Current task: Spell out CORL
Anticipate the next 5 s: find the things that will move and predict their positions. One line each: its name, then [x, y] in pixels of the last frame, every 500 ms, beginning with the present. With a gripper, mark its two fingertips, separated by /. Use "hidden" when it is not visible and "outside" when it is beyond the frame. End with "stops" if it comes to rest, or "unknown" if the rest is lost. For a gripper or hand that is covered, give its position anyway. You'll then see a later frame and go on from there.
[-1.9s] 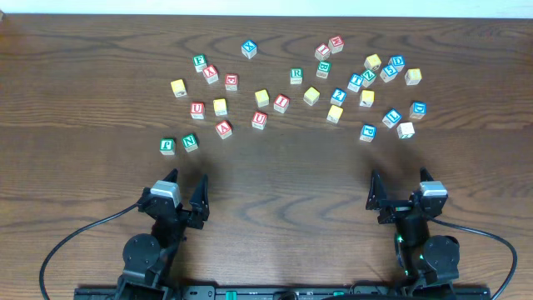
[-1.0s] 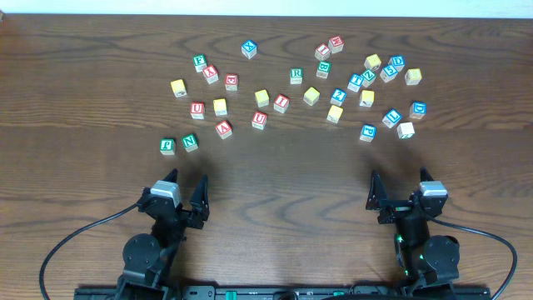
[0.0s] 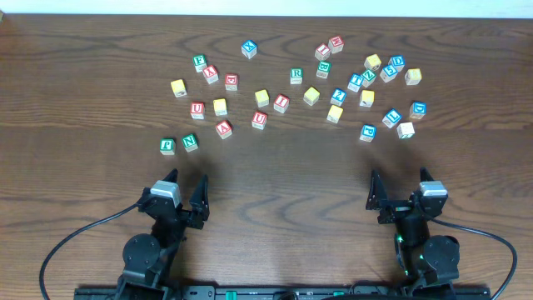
robot's left gripper: [177, 171]/[204, 176] [169, 155]/[199, 163] [180, 83]/[211, 93] [206, 94]/[231, 102] [205, 90]/[230, 96] [199, 97]/[225, 97] [208, 106]/[232, 105] [210, 95]/[234, 95] [201, 101]/[224, 100] [204, 98]/[225, 97] [211, 98]/[231, 98]

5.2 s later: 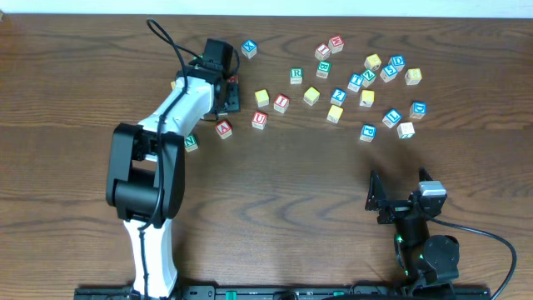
robot's left gripper: [211, 103]/[232, 103] [215, 103]/[230, 103] [216, 103]/[228, 103] [215, 106]/[227, 107] [218, 106]/[225, 106] [218, 105]/[226, 106] [209, 89]/[218, 90] [205, 111]/[216, 113] [229, 145]/[238, 145] [234, 161]/[243, 161] [242, 157]/[250, 157]

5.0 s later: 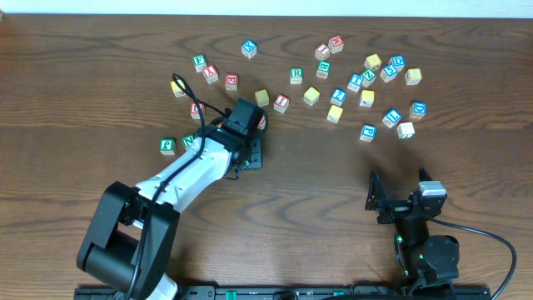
robot's left gripper: [242, 157]/[250, 157] [246, 161]/[254, 161] [243, 161]/[252, 161] [242, 164]/[251, 165] [243, 163]/[252, 163] [242, 163]/[253, 164] [241, 163]/[254, 164] [240, 134]/[265, 137] [237, 96]/[276, 98] [251, 85]/[287, 81] [247, 92]/[280, 86]

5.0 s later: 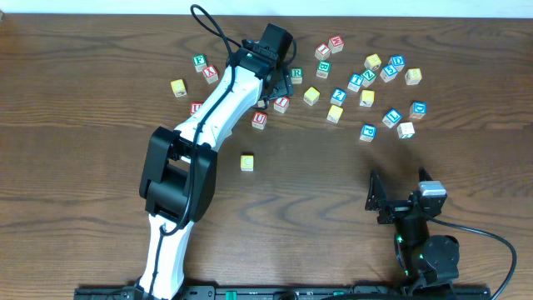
robot's left gripper: [248, 92]/[280, 86] [245, 98]/[276, 91] [241, 98]/[272, 91] [243, 97]/[272, 90] [245, 95]/[274, 88] [246, 100]/[275, 94] [250, 99]/[271, 95] [256, 99]/[264, 98] [255, 101]/[264, 100] [238, 90]/[249, 91] [249, 132]/[259, 135]

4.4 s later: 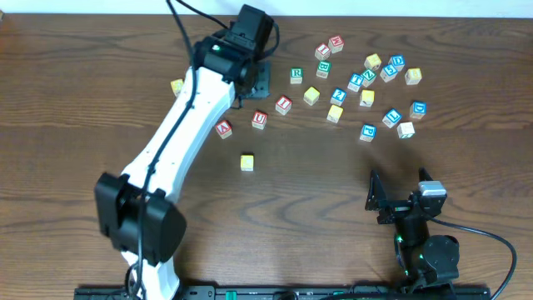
robot's left gripper: [242, 84]/[253, 85] [245, 124]/[256, 128] [260, 154]/[270, 154] [267, 169]/[277, 168] [265, 163]/[274, 163] [266, 161]/[275, 160] [263, 163]/[272, 163] stops

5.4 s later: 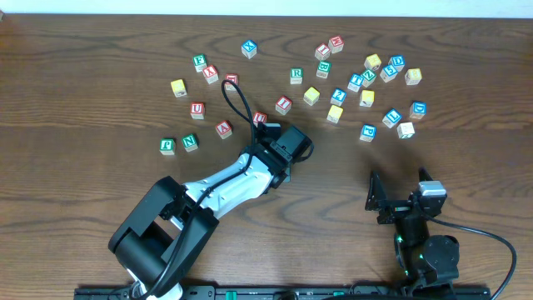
robot's left gripper: [259, 164]/[272, 164] [259, 164]/[272, 165] [258, 164]/[272, 165] [259, 160]/[273, 162] [258, 144]/[277, 147] [235, 129]/[259, 132] [205, 121]/[229, 122] [158, 120]/[181, 118] [158, 114]/[180, 115] [143, 115]/[165, 117] [129, 113]/[171, 118]
robot's right gripper: [375, 171]/[418, 169] [375, 171]/[418, 169] [375, 171]/[418, 169] [375, 171]/[418, 169] [375, 171]/[418, 169] [375, 171]/[418, 169] [375, 171]/[418, 169] [375, 171]/[418, 169] [378, 170]/[421, 170] [367, 174]/[409, 167] [352, 83]/[398, 70]

